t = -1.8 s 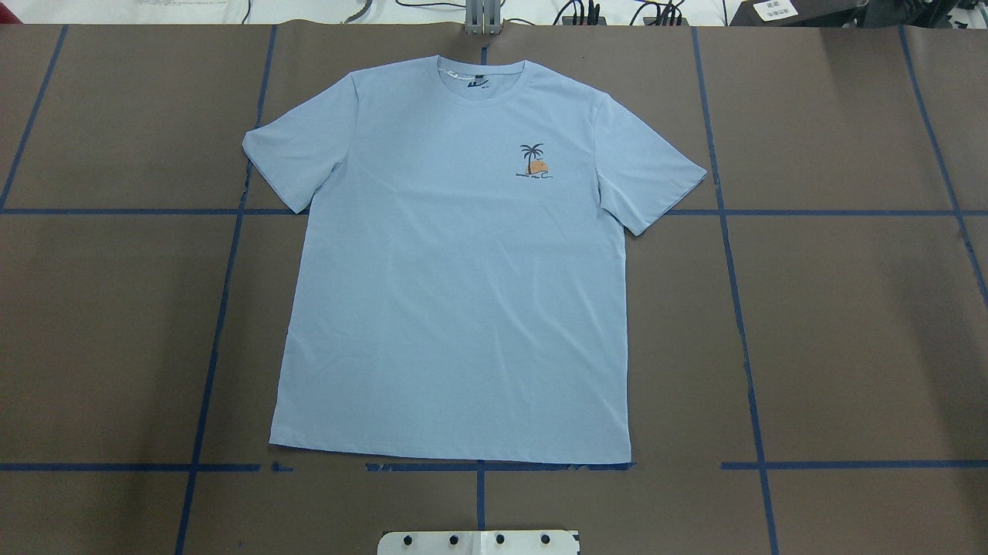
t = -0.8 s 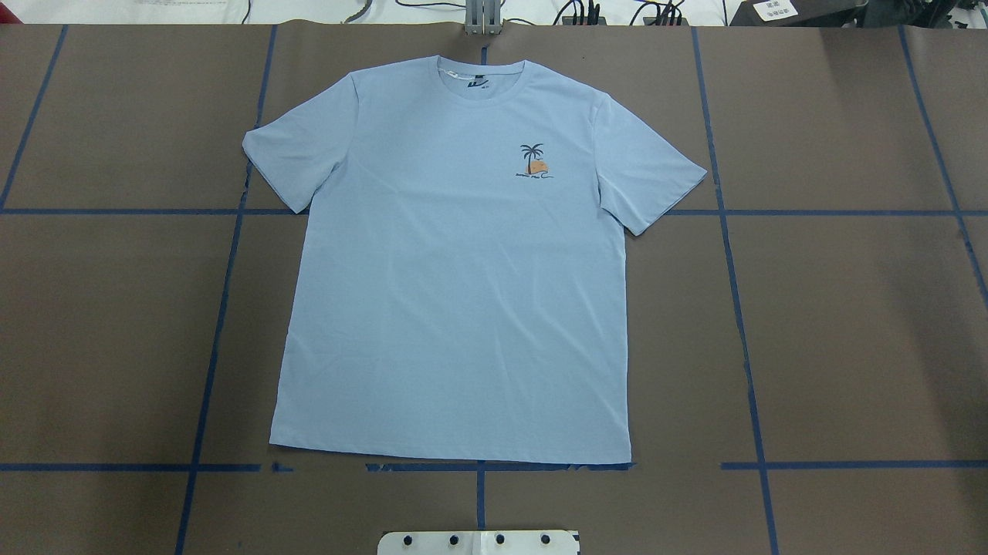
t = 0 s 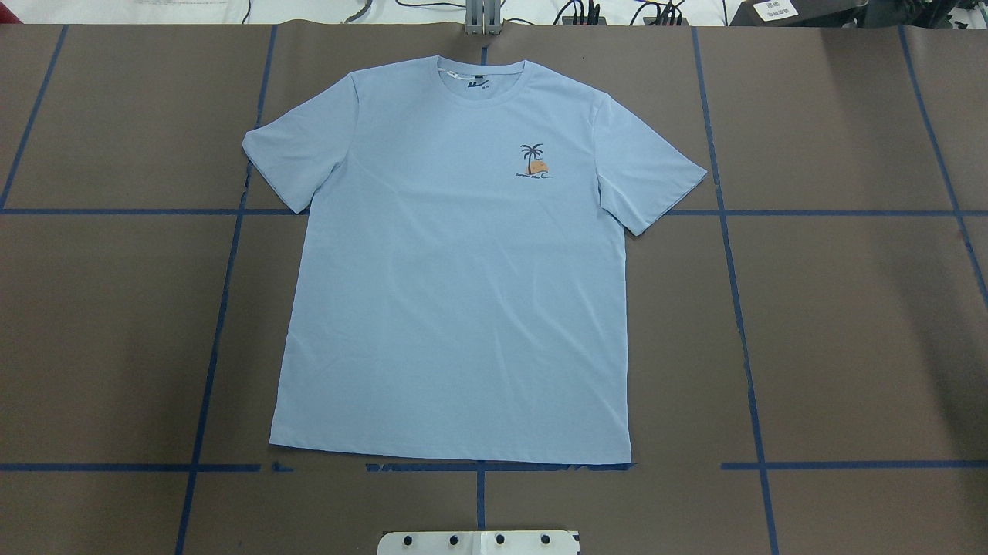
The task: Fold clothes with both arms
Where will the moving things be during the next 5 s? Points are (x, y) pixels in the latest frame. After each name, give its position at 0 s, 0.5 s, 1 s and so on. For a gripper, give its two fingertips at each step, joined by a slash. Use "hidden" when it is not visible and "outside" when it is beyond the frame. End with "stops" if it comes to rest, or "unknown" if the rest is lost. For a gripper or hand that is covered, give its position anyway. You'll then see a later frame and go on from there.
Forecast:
robot's right gripper: outside (890, 122)/(942, 110) (703, 115)/(754, 114) (673, 150)/(710, 152) (680, 164)/(711, 165) (695, 169)/(700, 169) (675, 148)/(676, 148) (590, 133)/(591, 133) (552, 148)/(553, 148) (531, 152)/(552, 154) (550, 100)/(606, 102)

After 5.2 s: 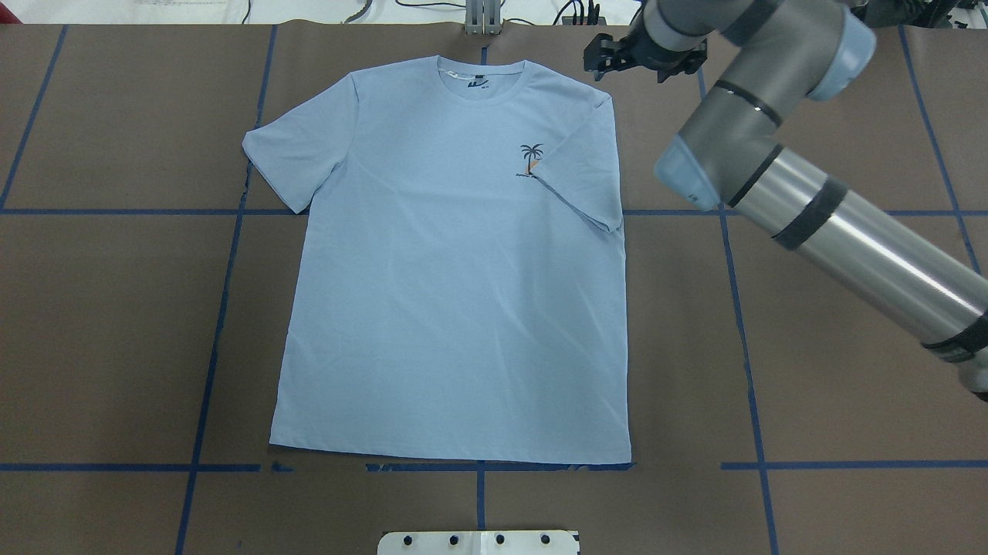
robot's left gripper: outside (3, 57)/(53, 79) (129, 91)/(174, 97) (207, 128)/(234, 130) (233, 143)/(258, 144) (246, 148)/(265, 149) (257, 144)/(262, 144) (284, 132)/(285, 132) (359, 141)/(360, 141) (377, 146)/(378, 146) (368, 142)/(405, 139)
robot's right gripper: (599, 76)/(657, 77) (774, 37)/(830, 36) (910, 73)/(965, 69) (923, 87)/(978, 83) stops

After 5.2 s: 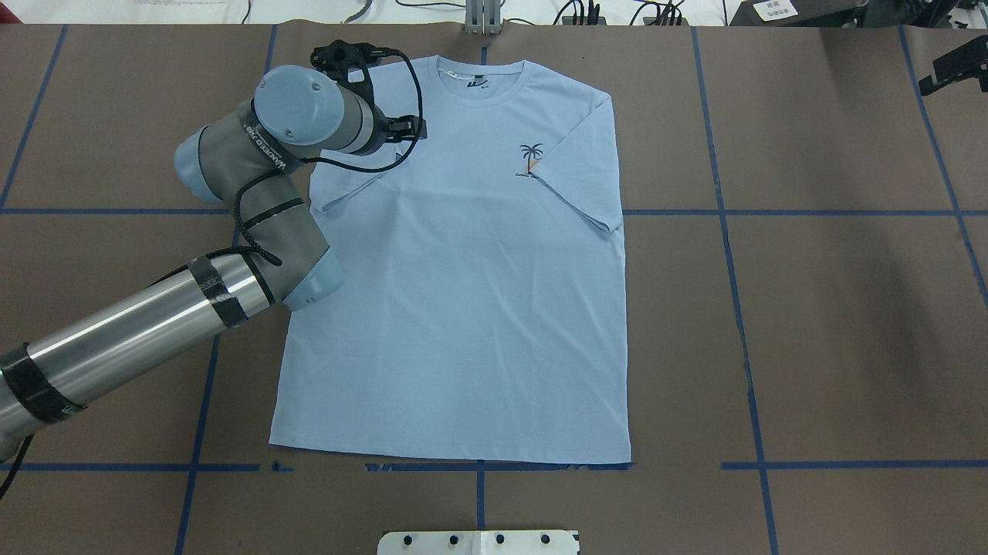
robot's left gripper: (364, 140)/(413, 136) (360, 139)/(414, 135) (330, 162)/(386, 158) (280, 213)/(336, 211) (233, 287)/(290, 289) (224, 345)/(279, 342) (252, 407)/(288, 400) (262, 439)/(296, 432) (272, 440)/(297, 435) (273, 440)/(294, 435) (283, 438)/(287, 437)
robot's right gripper: (924, 89)/(979, 86) (920, 86)/(976, 85) (864, 114)/(923, 122) (788, 208)/(848, 225) (713, 316)/(767, 338) (675, 384)/(718, 405) (660, 394)/(702, 417) (654, 398)/(697, 421) (652, 401)/(696, 424) (651, 405)/(694, 428) (648, 410)/(691, 432)

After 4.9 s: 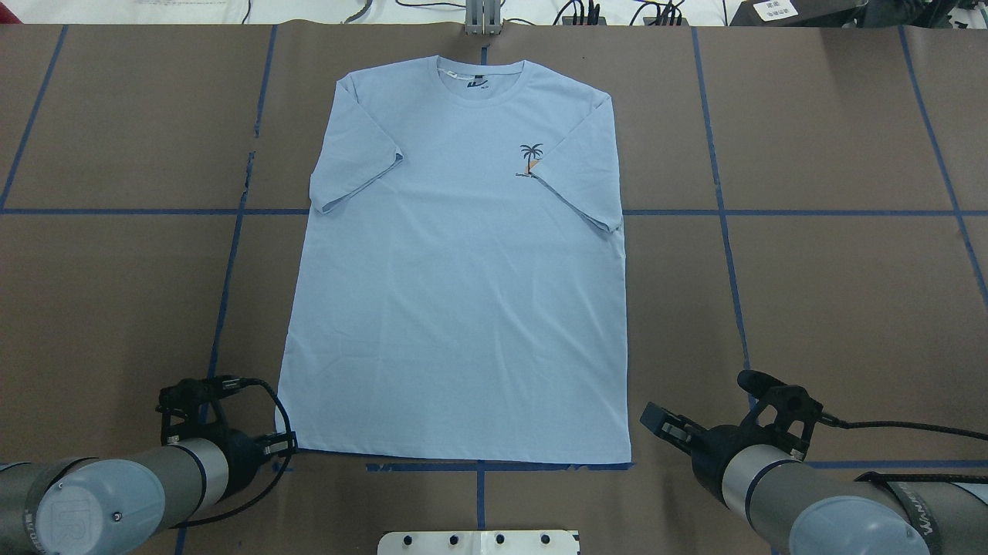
light blue T-shirt: (465, 268) (465, 268) (465, 268) (465, 268) (465, 268) (465, 268) (465, 268) (466, 266) (468, 265) (477, 312) (482, 326)
robot's left gripper: (281, 439)/(288, 437) (292, 436)/(292, 436) (300, 435)/(300, 435) (303, 434)/(304, 434) (303, 434)/(304, 434) (302, 434)/(303, 434) (303, 434)/(303, 434) (304, 434)/(304, 434) (303, 430)/(304, 430) (269, 451)/(270, 451) (268, 423)/(268, 423)
robot's right gripper: (649, 410)/(692, 432) (625, 414)/(665, 439) (614, 434)/(651, 458) (617, 446)/(649, 467) (620, 444)/(646, 460) (620, 443)/(644, 458) (610, 443)/(631, 456) (619, 443)/(623, 446) (630, 415)/(631, 416) (690, 460)/(692, 461) (698, 430)/(699, 430)

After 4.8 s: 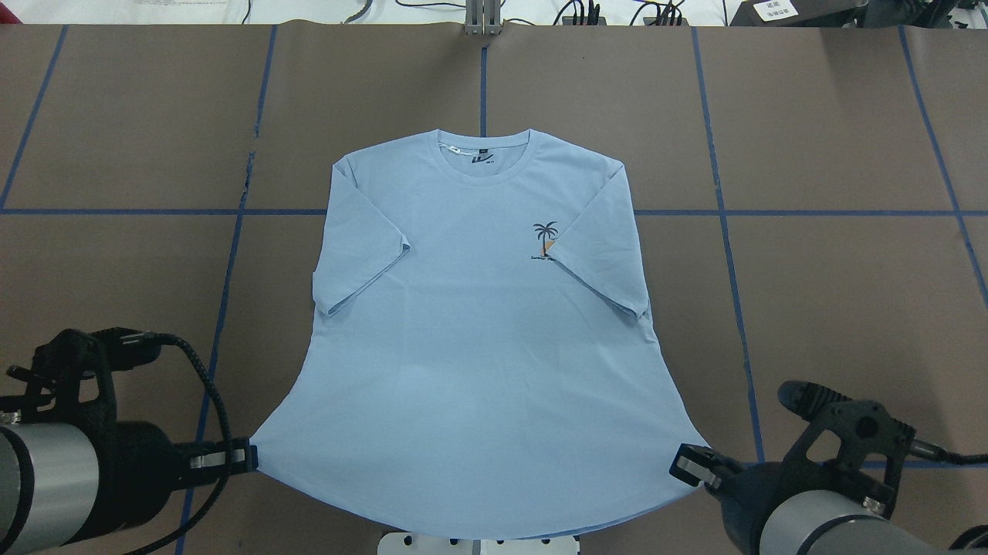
light blue T-shirt: (482, 350) (482, 288) (481, 256) (480, 240) (479, 235) stops
robot's left gripper: (254, 454)/(255, 454) (293, 329)/(293, 329) (293, 183)/(294, 183) (319, 133)/(320, 133) (329, 129)/(329, 129) (333, 142)/(334, 142) (323, 152)/(341, 153) (285, 168)/(338, 174) (262, 251)/(315, 259) (291, 307)/(325, 309) (304, 313)/(321, 314)
robot's right gripper: (704, 457)/(705, 458) (691, 351)/(693, 352) (664, 232)/(666, 232) (648, 167)/(649, 167) (628, 157)/(629, 157) (628, 163)/(629, 163) (609, 151)/(628, 160) (588, 138)/(639, 157) stops

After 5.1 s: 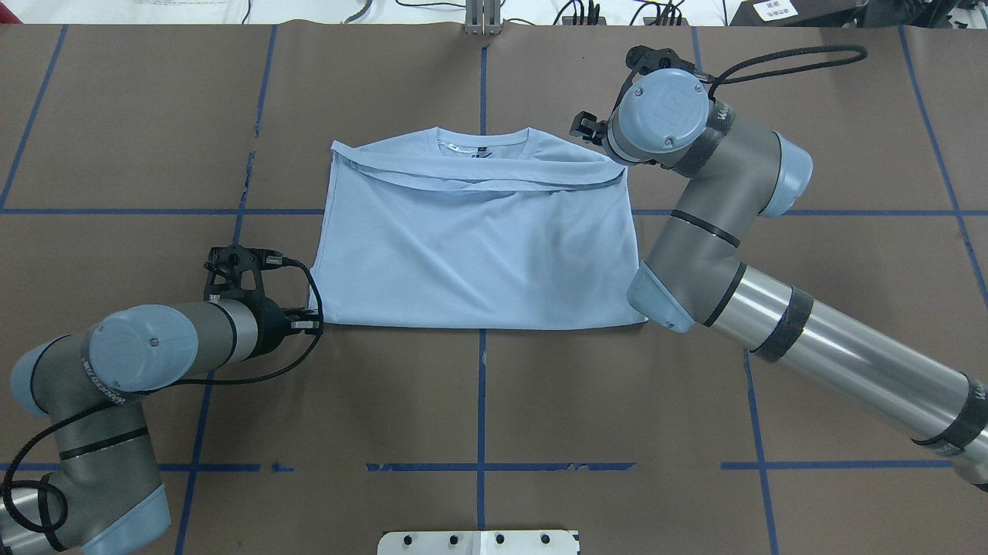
light blue T-shirt: (477, 233) (477, 233) (475, 232) (450, 219) (433, 202) (416, 184) (408, 176) stops
robot's left gripper: (304, 313)/(321, 315) (310, 314)/(324, 315) (310, 305)/(311, 305) (264, 224)/(265, 224) (266, 116)/(267, 116) (262, 74)/(264, 74) (253, 75)/(284, 85) (243, 76)/(295, 92) (244, 79)/(296, 95) (249, 95)/(298, 110) (247, 99)/(297, 113)
robot's right gripper: (591, 138)/(643, 157) (593, 140)/(645, 158) (593, 139)/(646, 158) (592, 139)/(645, 158) (589, 138)/(641, 157) (574, 132)/(627, 152) (531, 143)/(584, 160) (498, 143)/(548, 159) (505, 162)/(559, 171) (527, 185)/(557, 188) (526, 195)/(544, 198)

